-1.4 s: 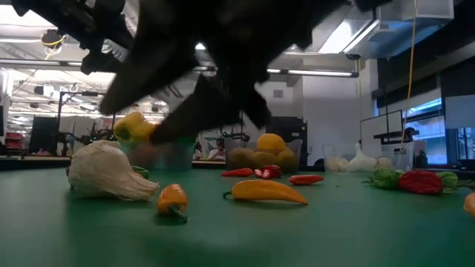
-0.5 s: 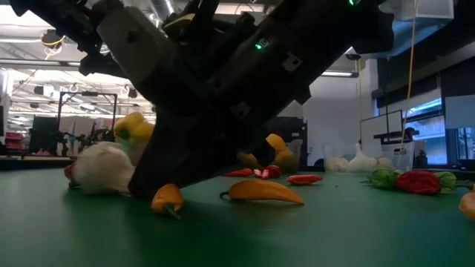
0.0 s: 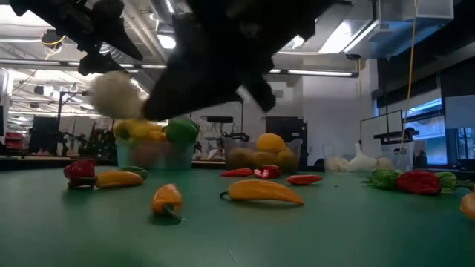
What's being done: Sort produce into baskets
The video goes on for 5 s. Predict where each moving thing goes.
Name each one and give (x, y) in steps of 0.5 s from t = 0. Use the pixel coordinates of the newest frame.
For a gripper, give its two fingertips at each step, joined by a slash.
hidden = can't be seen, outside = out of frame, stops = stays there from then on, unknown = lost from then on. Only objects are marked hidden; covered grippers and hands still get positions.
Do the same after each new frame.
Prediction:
garlic bulb: (120, 97) (214, 100) (308, 102) (371, 116) (372, 155) (373, 162) stops
red chili pepper: (237, 173) (237, 173) (237, 173) (237, 173) (237, 173) (237, 173) (237, 173) (237, 173) (237, 173) (238, 173) (224, 156)
robot's left gripper: (132, 77)/(142, 59) (132, 77)/(142, 59) (134, 75)/(143, 57) (138, 69)/(147, 51) (138, 70)/(147, 52) (137, 71)/(147, 52) (137, 71)/(147, 52) (137, 71)/(147, 52) (136, 72)/(146, 53) (131, 79)/(142, 60) (131, 79)/(142, 60)
robot's right gripper: (153, 114)/(154, 114) (252, 49)/(252, 49) (348, 91)/(348, 91) (381, 118)/(382, 118) (368, 134)/(381, 136) (314, 83)/(323, 95) (261, 88)/(265, 97) (241, 140)/(247, 144) (221, 155)/(227, 156) (232, 178)/(237, 176) (235, 181)/(237, 180)

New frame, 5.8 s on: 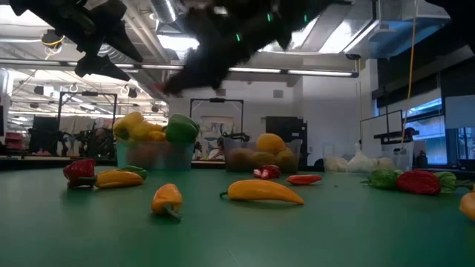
wrinkled dark red pepper: (80, 172) (80, 172) (80, 172) (80, 172) (80, 172) (80, 172) (81, 172) (81, 171) (83, 171) (66, 143) (27, 90)
orange chili pepper: (116, 179) (116, 179) (116, 179) (116, 179) (116, 179) (116, 179) (118, 178) (119, 178) (123, 179) (128, 179) (129, 179)
robot's right gripper: (163, 88)/(163, 89) outside outside outside outside outside/(39, 32) (58, 98)/(75, 111) (63, 162)/(81, 166) (74, 185)/(91, 184) (78, 179)/(86, 180) outside

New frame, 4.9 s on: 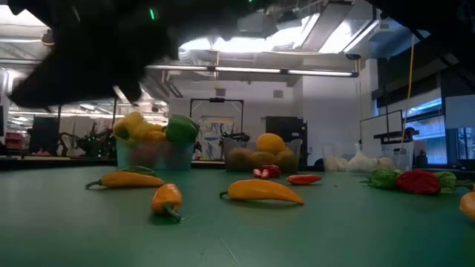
green chili pepper: (137, 173) (137, 173) (137, 173) (137, 173) (137, 173) (137, 173) (137, 173) (137, 173) (135, 174) (133, 176) (112, 154)
orange chili pepper: (129, 179) (129, 179) (129, 179) (129, 179) (129, 179) (129, 179) (129, 179) (128, 180) (124, 180) (120, 181) (107, 181)
robot's right gripper: (8, 90)/(25, 100) outside outside outside outside outside/(28, 56) (138, 115)/(139, 125) (117, 161)/(122, 159) (124, 180)/(128, 178) (127, 180)/(129, 180) (108, 152)/(110, 152)

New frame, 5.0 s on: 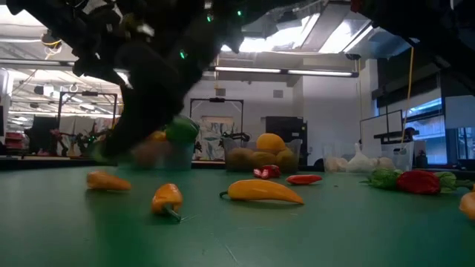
orange chili pepper: (107, 181) (108, 181) (110, 181) (110, 181) (110, 181) (110, 181) (110, 181) (111, 182) (75, 141) hidden hidden
robot's right gripper: (108, 152)/(110, 152) outside outside outside outside (55, 74)/(85, 87) (99, 184)/(126, 180) (109, 187)/(115, 187) (71, 138)/(73, 138) outside outside

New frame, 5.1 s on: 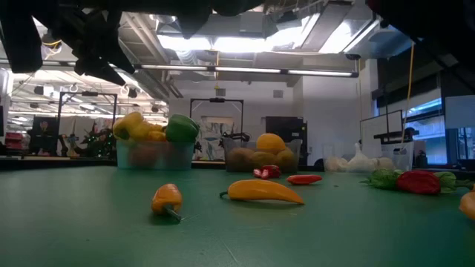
red chili pepper: (266, 174) (266, 174) (266, 174) (266, 174) (266, 174) (266, 174) (266, 174) (266, 174) (266, 174) (272, 175) (278, 175)
robot's left gripper: (125, 84)/(134, 72) (123, 85)/(132, 73) (123, 86)/(132, 74) (117, 90)/(126, 79) (118, 90)/(127, 79) (127, 82)/(138, 68) stops
robot's right gripper: outside outside (191, 55)/(191, 65) (259, 31)/(255, 43) outside (336, 44)/(337, 56) (307, 104)/(314, 118) (278, 144)/(293, 156) (266, 126)/(280, 130) (265, 158)/(282, 159) (265, 176)/(283, 177)

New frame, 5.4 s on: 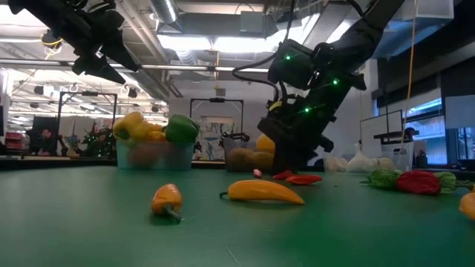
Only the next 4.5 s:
small dark red pepper: (280, 169) (223, 104) hidden hidden hidden hidden hidden hidden hidden hidden
robot's left gripper: (126, 82)/(137, 70) (126, 82)/(137, 70) (126, 82)/(137, 71) (124, 84)/(135, 73) (122, 84)/(134, 75) (122, 84)/(134, 75) (117, 89)/(129, 80) stops
robot's right gripper: (273, 177)/(280, 178) (225, 128)/(230, 130) (142, 48)/(147, 54) outside outside outside (62, 40)/(79, 61) (230, 127)/(235, 127) (238, 164)/(259, 165) (243, 174)/(265, 174)

